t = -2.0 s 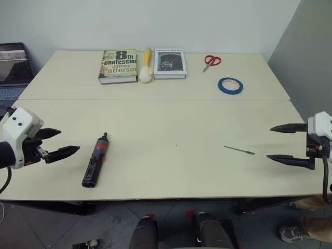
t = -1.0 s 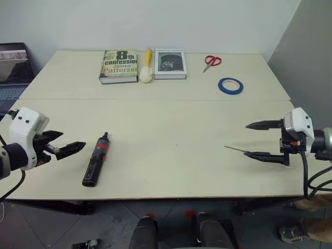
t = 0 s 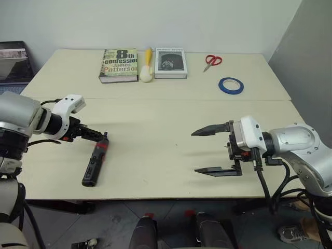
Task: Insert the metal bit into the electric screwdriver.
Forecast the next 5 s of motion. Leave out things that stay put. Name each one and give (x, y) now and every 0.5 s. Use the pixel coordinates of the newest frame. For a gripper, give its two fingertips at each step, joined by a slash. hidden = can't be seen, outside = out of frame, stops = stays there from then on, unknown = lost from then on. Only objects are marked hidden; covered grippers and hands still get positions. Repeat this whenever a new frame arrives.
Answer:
black electric screwdriver: (96, 161) (96, 161) (96, 161) (96, 161) (96, 160) (123, 138) (150, 118) (188, 122) (192, 126) (193, 124) (194, 128)
left gripper: (100, 137)/(106, 139) (104, 140)/(112, 144) (104, 135)/(115, 141) (101, 139)/(114, 143) (100, 143)/(110, 146) (128, 121)/(136, 126) (156, 102)/(160, 109) (191, 107)/(197, 116) (194, 112)/(200, 122) (196, 110)/(202, 120) (196, 114)/(202, 125)
right gripper: (191, 135)/(194, 170) (188, 136)/(190, 171) (186, 137)/(187, 173) (187, 140)/(188, 174) (186, 141)/(187, 176) (191, 137)/(191, 171) (197, 133)/(196, 165) (236, 120)/(222, 147) (243, 122)/(227, 146) (243, 120)/(232, 146) (253, 129)/(248, 152)

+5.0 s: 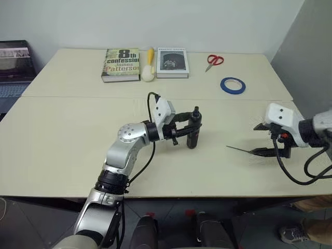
long metal bit: (240, 150) (240, 150) (240, 150) (239, 147) (234, 131) (230, 104) (224, 68) (224, 65) (211, 70) (208, 76) (205, 81)
left gripper: (196, 114)/(202, 125) (201, 117)/(207, 128) (200, 117)/(207, 128) (200, 117)/(207, 128) (201, 117)/(207, 127) (200, 114)/(207, 125) (199, 109)/(205, 119) (199, 109)/(206, 120) (200, 111)/(206, 122) stops
right gripper: (253, 129)/(248, 152) (249, 137)/(245, 157) (247, 143)/(244, 154) (245, 146)/(243, 149) (239, 131)/(237, 133) (232, 107)/(231, 109) (223, 75)/(220, 77) (222, 73)/(219, 75) (210, 77)/(207, 79) (207, 82)/(204, 84) (204, 87)/(201, 89)

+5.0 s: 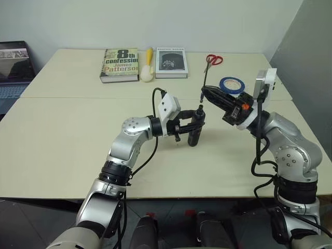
long metal bit: (205, 81) (205, 84) (203, 87) (205, 86) (205, 86) (206, 79) (206, 83) (206, 85) (206, 88) (206, 92) (204, 93)
right gripper: (204, 87)/(201, 89) (204, 90)/(202, 93) (203, 92)/(200, 94) (204, 92)/(202, 94) (204, 92)/(202, 94) (205, 85)/(202, 88) (205, 89)/(203, 92) (205, 90)/(202, 93) (205, 93)/(202, 95) (205, 95)/(202, 98) (204, 97)/(201, 99)

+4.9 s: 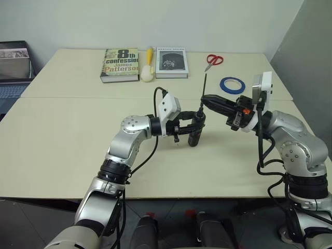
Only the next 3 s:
black electric screwdriver: (197, 127) (197, 127) (198, 127) (191, 123) (156, 104) (157, 111) (159, 114)
long metal bit: (203, 93) (206, 95) (207, 94) (205, 95) (189, 105) (191, 124) (192, 131)
left gripper: (200, 113)/(205, 125) (201, 114)/(206, 126) (201, 113)/(206, 125) (196, 111)/(200, 122) (169, 101)/(167, 110) (169, 111)/(164, 120) (171, 111)/(164, 132)
right gripper: (203, 96)/(201, 99) (205, 99)/(202, 102) (206, 97)/(201, 107) (219, 97)/(211, 116) (232, 113)/(222, 137) (234, 116)/(223, 140) (234, 123)/(225, 147)

